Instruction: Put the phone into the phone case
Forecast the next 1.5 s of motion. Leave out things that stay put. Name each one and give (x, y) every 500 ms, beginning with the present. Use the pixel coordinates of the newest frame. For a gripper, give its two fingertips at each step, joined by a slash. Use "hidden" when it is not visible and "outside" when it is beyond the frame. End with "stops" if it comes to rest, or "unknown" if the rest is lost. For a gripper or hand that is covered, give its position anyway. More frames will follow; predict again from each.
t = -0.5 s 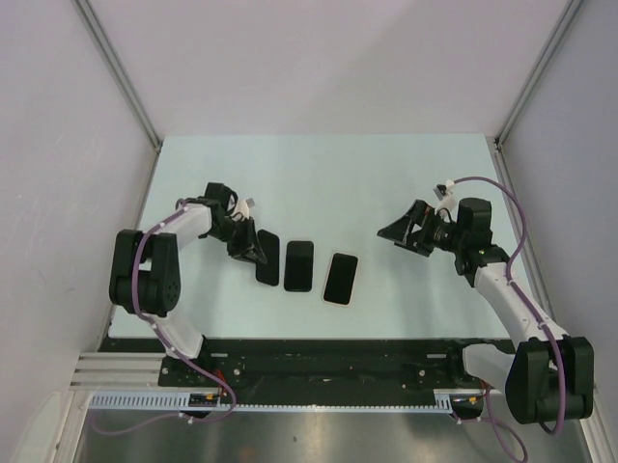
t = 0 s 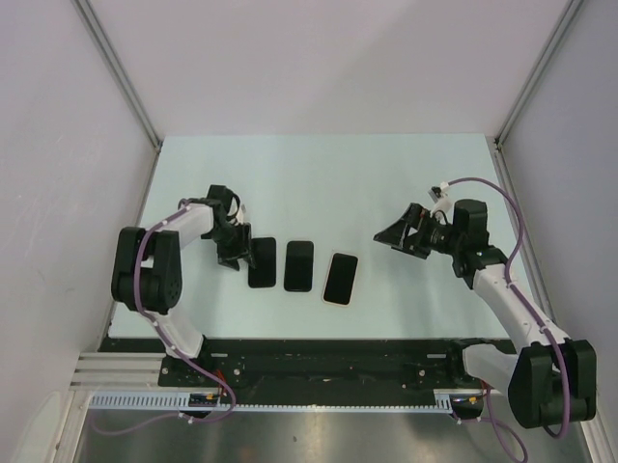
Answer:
robot's left gripper: (240, 268)/(253, 265) (232, 210)/(260, 213) (248, 229)/(269, 238) (250, 228)/(271, 238)
robot's right gripper: (376, 237)/(392, 245) (377, 235)/(397, 237) (386, 232)/(408, 233) (390, 229)/(414, 229)

